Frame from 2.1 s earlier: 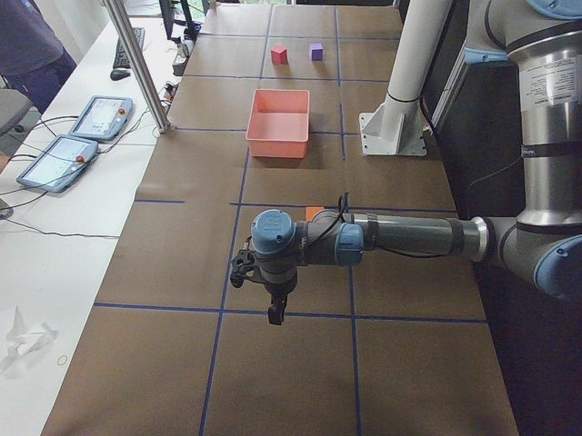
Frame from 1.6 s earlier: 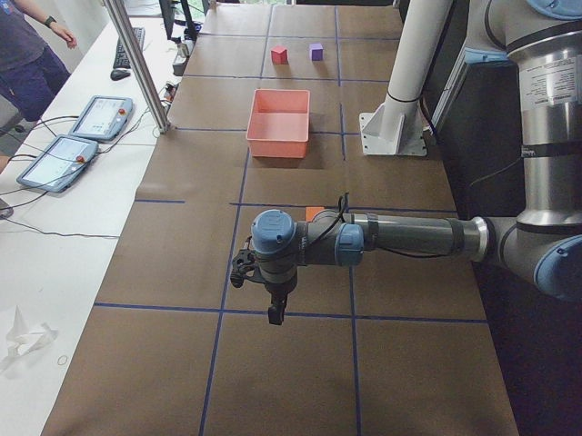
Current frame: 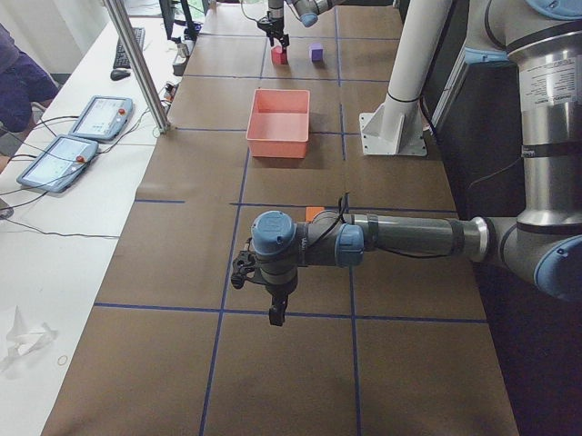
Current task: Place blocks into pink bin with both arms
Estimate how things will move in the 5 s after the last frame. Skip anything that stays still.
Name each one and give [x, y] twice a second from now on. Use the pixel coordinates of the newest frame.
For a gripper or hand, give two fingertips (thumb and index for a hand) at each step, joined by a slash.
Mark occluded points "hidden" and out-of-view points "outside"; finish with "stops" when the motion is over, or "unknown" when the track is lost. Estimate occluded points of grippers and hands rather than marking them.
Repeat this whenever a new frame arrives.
red block: [279, 55] [279, 55] [277, 55] [274, 59] [282, 80] [284, 101] [284, 122] stops
yellow block: hidden hidden hidden hidden hidden hidden [274, 242] [273, 242] [273, 242] [272, 242] [262, 217]
robot's left gripper: [281, 320]/[288, 288] [281, 320]/[288, 288] [281, 319]/[288, 288] [279, 317]/[287, 285] [262, 301]/[274, 271] [250, 277]/[265, 250] [261, 259]/[271, 233] [269, 254]/[273, 230] [274, 250]/[276, 227] [277, 254]/[279, 234] [272, 239]/[274, 225]
robot's right gripper: [286, 55]/[276, 49] [289, 63]/[280, 58] [284, 61]/[278, 57] [277, 66]/[275, 61] [283, 88]/[285, 82] [291, 103]/[295, 93] [286, 94]/[288, 83] [280, 74]/[280, 64] [279, 70]/[278, 60] stops

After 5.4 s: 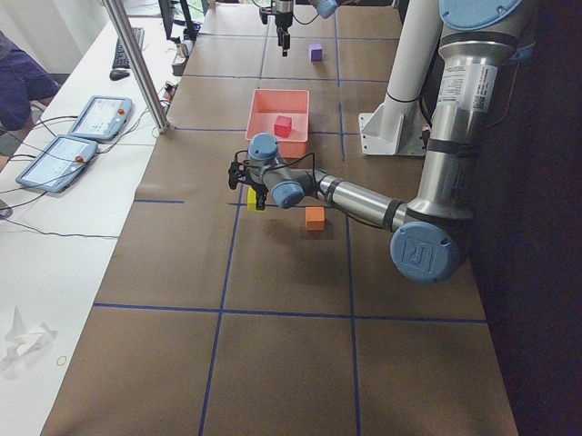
purple block: [316, 52] [316, 52] [316, 52] [316, 52] [316, 52] [316, 52] [316, 52] [310, 53] [302, 54] [295, 55] [290, 71]
yellow block: [256, 199] [251, 145] [268, 134] [266, 134] [259, 137] stops
robot's left gripper: [262, 209]/[264, 197] [257, 154]/[256, 141] [275, 123]/[273, 112] [279, 122]/[278, 104] [280, 122]/[278, 104] [282, 122]/[280, 104] [282, 123]/[281, 105] [282, 123]/[281, 105] [284, 129]/[284, 111] [283, 147]/[289, 130] [273, 181]/[284, 164]
robot's right gripper: [287, 59]/[283, 49] [300, 45]/[294, 37] [312, 43]/[305, 35] [312, 46]/[307, 39] [315, 46]/[312, 38] [319, 49]/[315, 42] [322, 55]/[318, 47] [323, 58]/[320, 52] [316, 58]/[313, 53] [302, 62]/[300, 56] [296, 77]/[297, 71]

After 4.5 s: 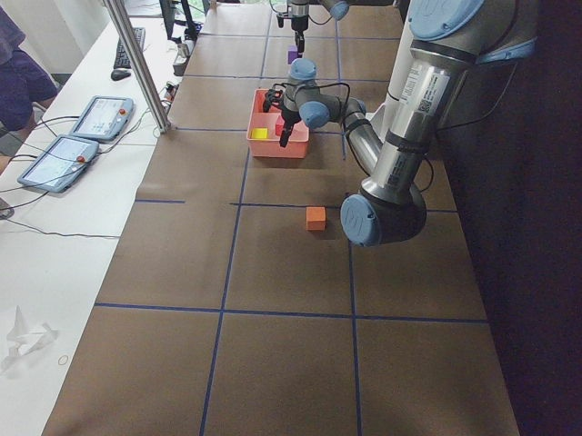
purple block: [295, 54] [290, 70] [289, 86] [295, 102] [297, 109] stops
orange block: [315, 218] [315, 218] [315, 218] [315, 218] [315, 218] [315, 219] [312, 203] [305, 167] [298, 130] [294, 127] [291, 138]
green-handled reacher tool: hidden hidden hidden hidden hidden hidden hidden hidden [49, 38] [66, 43] [90, 51]
person's hand: outside outside outside outside outside outside outside outside [56, 28]/[53, 36] [72, 34]/[69, 42] [94, 43]/[91, 50]
robot's left gripper: [283, 147]/[289, 130] [273, 180]/[284, 163] [285, 217]/[293, 197] [299, 222]/[299, 200] [315, 222]/[314, 201] [316, 230]/[315, 210] [316, 224]/[315, 211] [308, 193]/[307, 180] [296, 138]/[296, 127] [286, 119]/[286, 109] [282, 128]/[286, 112]
robot's right gripper: [302, 62]/[301, 56] [296, 76]/[297, 70] [295, 91]/[297, 83] [295, 91]/[298, 80] [296, 90]/[298, 79] [297, 89]/[299, 78] [294, 84]/[295, 73] [289, 69]/[288, 59] [286, 50]/[282, 40] [290, 30]/[283, 21] [298, 14]/[291, 6]

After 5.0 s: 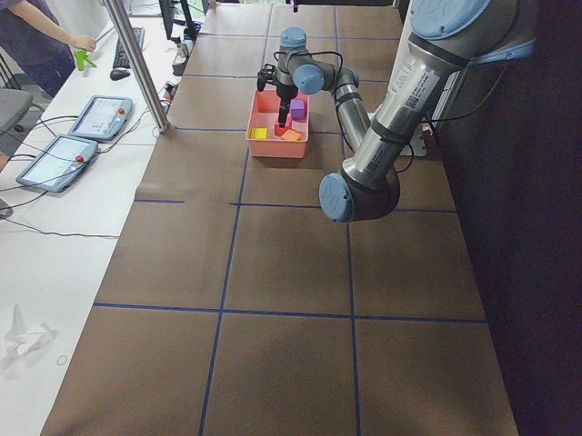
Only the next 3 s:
green-handled reacher tool: [91, 51] [95, 53] [99, 55] stops
robot's left gripper: [282, 129]/[286, 112] [262, 156]/[272, 139] [246, 218]/[259, 196] [267, 282]/[276, 252] [286, 302]/[292, 270] [290, 310]/[295, 278] [291, 311]/[295, 279]
robot's right gripper: [298, 14]/[291, 6] [308, 3]/outside [313, 0]/outside stops

